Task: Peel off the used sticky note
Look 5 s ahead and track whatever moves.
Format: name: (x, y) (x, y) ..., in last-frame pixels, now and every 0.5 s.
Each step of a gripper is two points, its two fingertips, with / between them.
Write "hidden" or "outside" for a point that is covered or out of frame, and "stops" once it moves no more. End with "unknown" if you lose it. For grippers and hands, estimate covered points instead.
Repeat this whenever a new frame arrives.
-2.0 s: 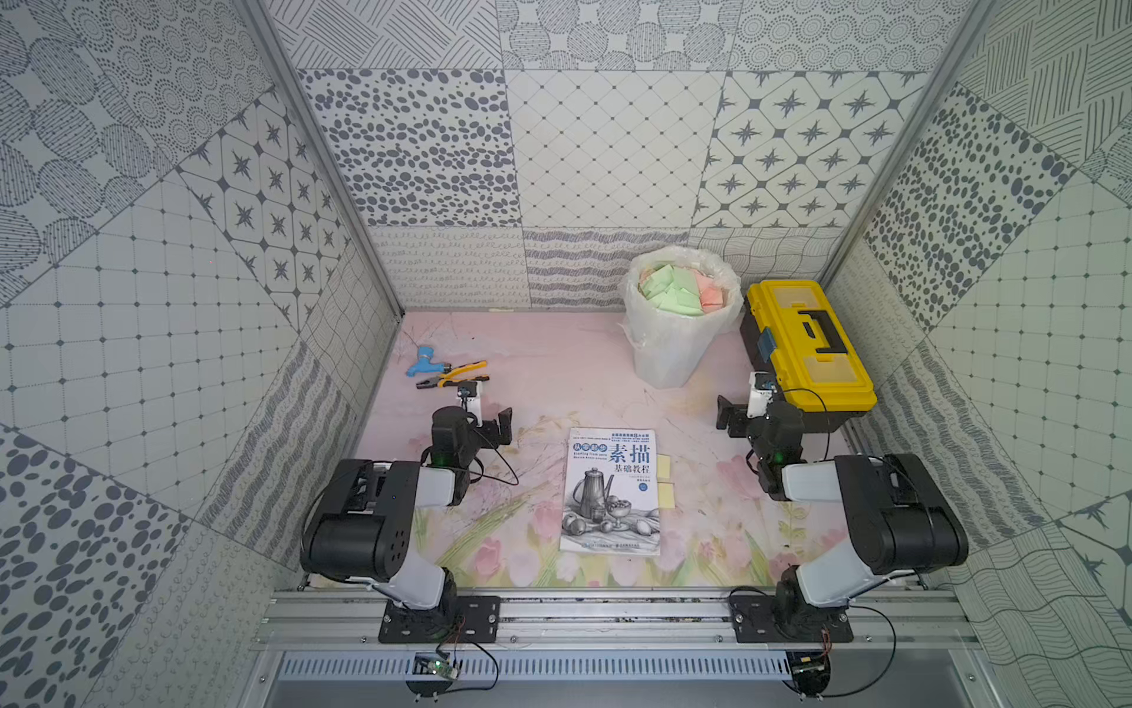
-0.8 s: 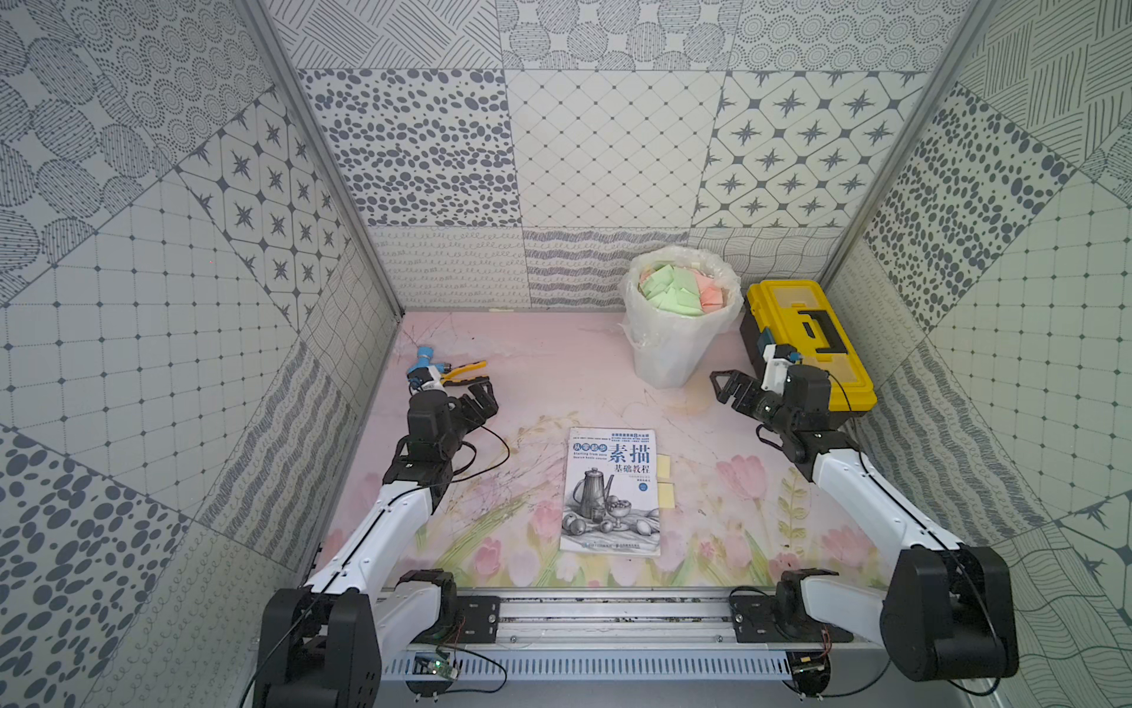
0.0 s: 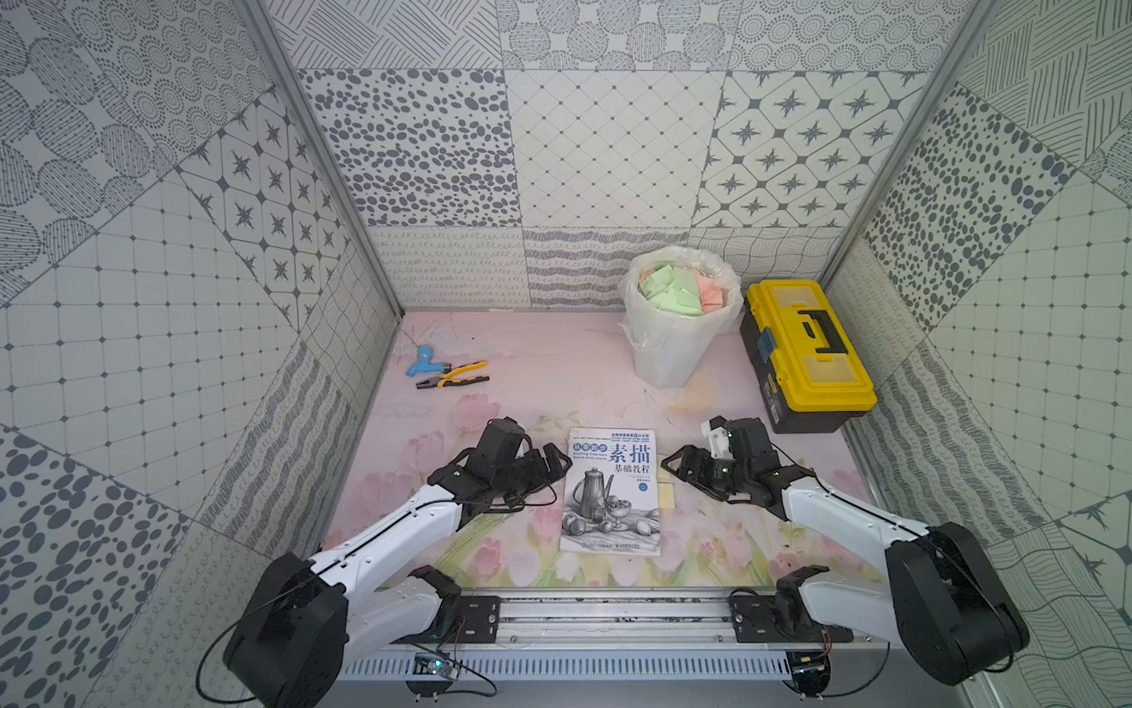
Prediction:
sketching book: (610, 490) (610, 490) (610, 490) (610, 490) (610, 490) (610, 490) (610, 490) (610, 490) (604, 490) (595, 489) (571, 490)
robot's left gripper: (535, 481)/(569, 461) (553, 476)/(588, 458) (560, 466)/(594, 448) (562, 459)/(597, 442) (576, 445)/(611, 430) (614, 424)/(655, 417) (617, 428)/(652, 427) (626, 429)/(632, 429) (623, 425)/(623, 425) (572, 420)/(572, 420) (521, 411)/(525, 414)
robot's right gripper: (663, 465)/(686, 479) (663, 462)/(673, 471) (660, 462)/(662, 464) (658, 456)/(658, 457) (651, 454)/(651, 454) stops

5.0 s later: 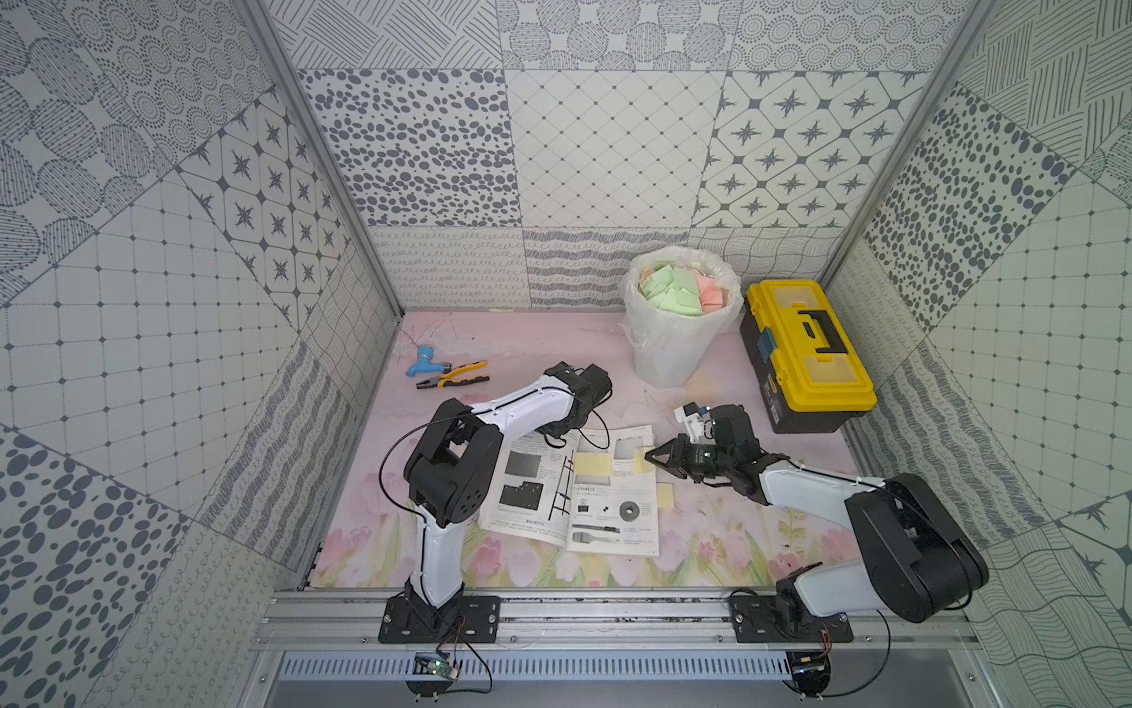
robot's left gripper: (521, 411)/(525, 414) (498, 390)/(531, 401) (542, 416)/(571, 417) (604, 434)/(604, 434) (536, 423)/(544, 423) (486, 421)/(510, 420) (566, 426)/(587, 424) (608, 457)/(625, 454) (619, 467)/(629, 465) (625, 472)/(626, 471) (620, 483)/(621, 483)

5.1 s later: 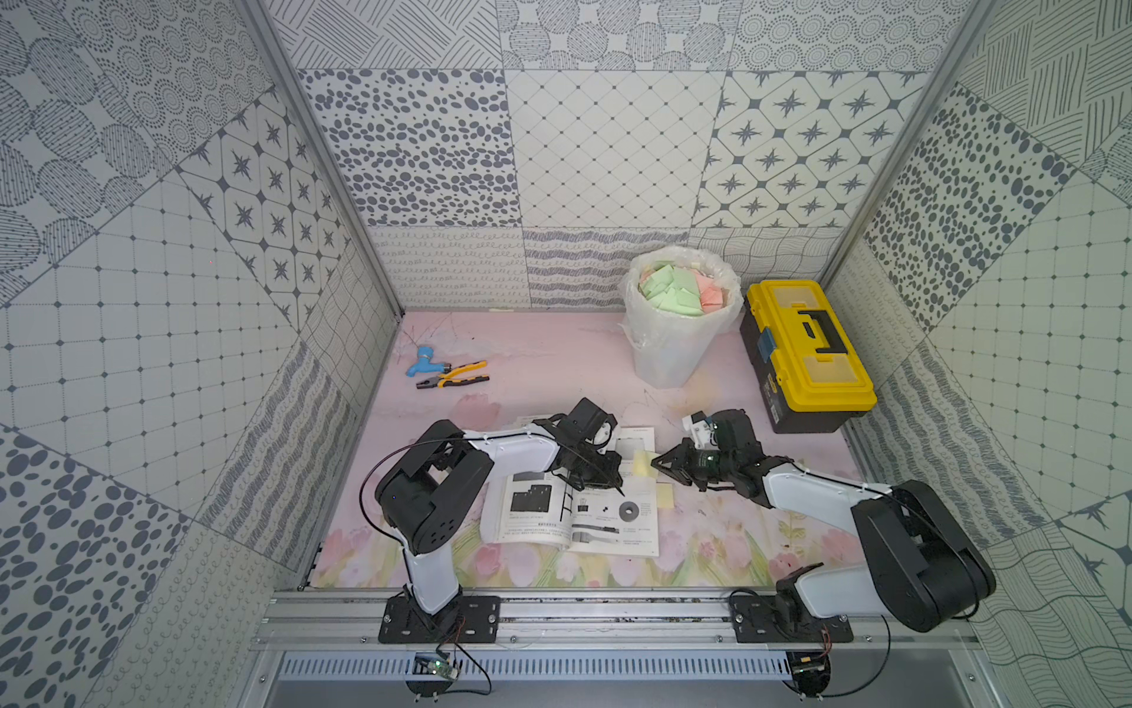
yellow sticky note: (651, 466) (651, 466) (651, 467) (651, 467) (651, 467) (648, 463) (646, 460) (644, 453) (644, 446) (658, 423) (677, 355)
robot's right gripper: (652, 464)/(653, 464) (653, 460)/(654, 461) (660, 444)/(661, 445) (662, 444)/(675, 454) (655, 461)/(667, 469) (654, 454)/(655, 454) (653, 452)/(653, 452) (655, 447)/(655, 447) (658, 440)/(658, 441) (672, 418)/(672, 419) (680, 376)/(680, 376)

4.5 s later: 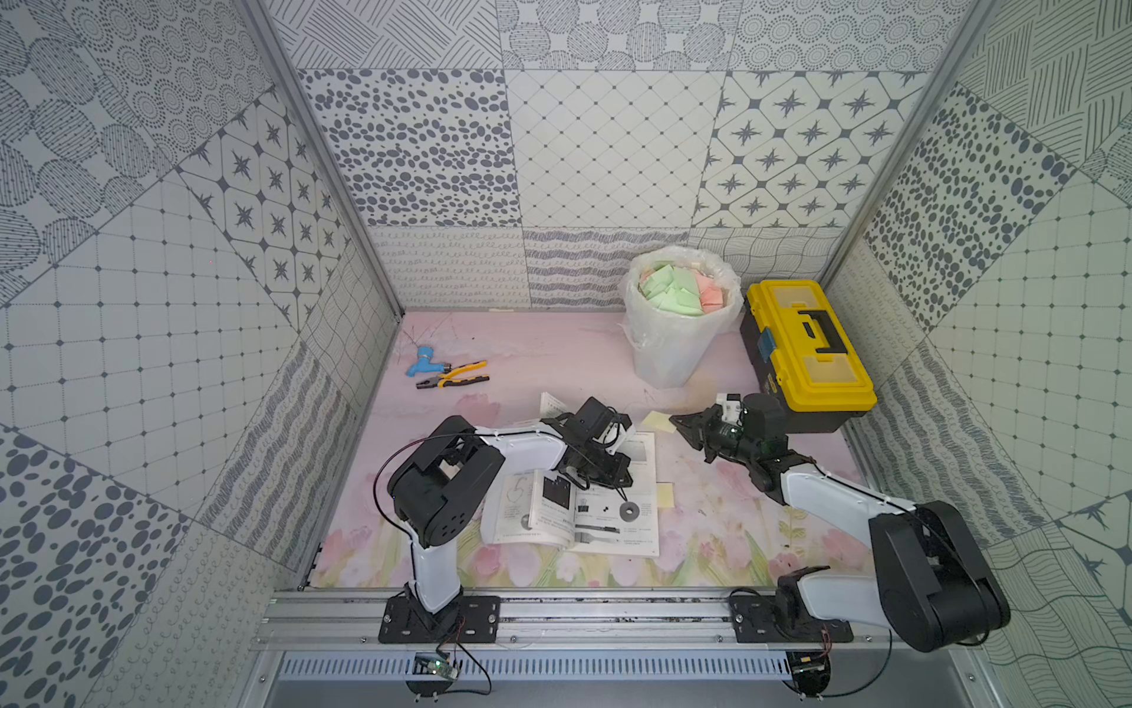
yellow sticky note: (658, 423) (677, 355) (695, 287) stops
robot's left gripper: (630, 484)/(630, 484) (628, 477)/(630, 478) (614, 473)/(616, 473) (601, 472)/(603, 472) (599, 473)/(601, 473) (595, 471)/(598, 471) (589, 474)/(590, 474) (578, 478)/(578, 478) stops
robot's right gripper: (672, 418)/(672, 419) (680, 376)/(680, 376) (710, 284)/(710, 284) (699, 266)/(700, 268) (691, 258)/(705, 278) (689, 262)/(718, 272) (666, 341)/(688, 348) (625, 415)/(644, 422) (603, 444)/(618, 453) (600, 461)/(617, 470) (589, 463)/(599, 469)

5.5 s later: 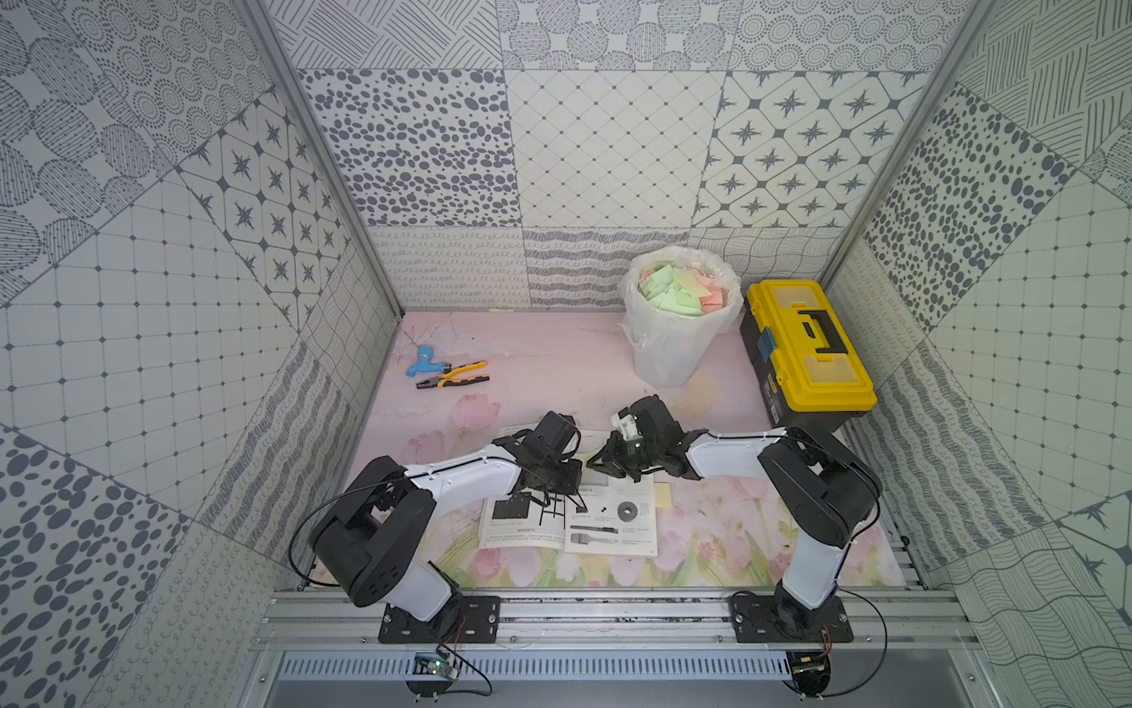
yellow sticky note: (592, 462) (592, 451) (594, 435) (612, 398) (662, 319) (695, 274) (686, 284) stops
robot's left gripper: (571, 480)/(574, 481) (570, 483)/(575, 483) (567, 486)/(575, 487) (566, 484)/(579, 486) (568, 483)/(583, 484) (570, 481)/(585, 482) (570, 480)/(585, 481) (573, 477)/(589, 479) (578, 475)/(601, 477) (584, 475)/(617, 475) (588, 472)/(623, 471)
robot's right gripper: (589, 464)/(589, 464) (593, 463)/(593, 464) (594, 444)/(594, 444) (613, 401)/(613, 401) (663, 324)/(663, 324) (691, 278)/(691, 279) (682, 269)/(699, 283) (711, 283)/(736, 297) (688, 400)/(710, 413) (661, 474)/(680, 488) (654, 492)/(663, 501)

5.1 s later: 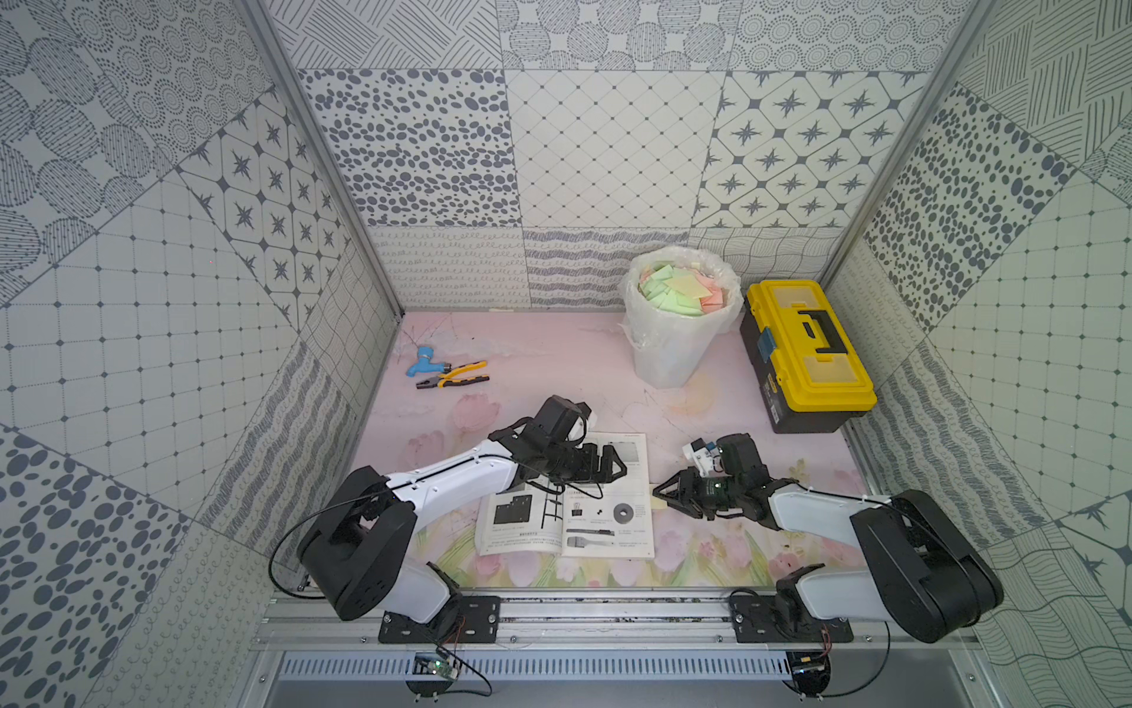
robot's left gripper: (588, 472)/(624, 470) (590, 471)/(625, 468) (599, 456)/(636, 454) (605, 448)/(642, 448) (615, 452)/(615, 452) (574, 451)/(574, 451) (507, 454)/(521, 455) (495, 439)/(523, 437) (574, 447)/(599, 446) (600, 438)/(635, 437) (600, 439)/(619, 439)
robot's right gripper: (655, 493)/(661, 499) (653, 492)/(653, 492) (642, 490)/(642, 490) (636, 493)/(636, 493) (634, 490)/(634, 490) (638, 487)/(639, 487) (636, 487)/(637, 487) (636, 486)/(637, 486) (630, 487)/(631, 487) (604, 483)/(605, 483) (600, 484)/(600, 484)

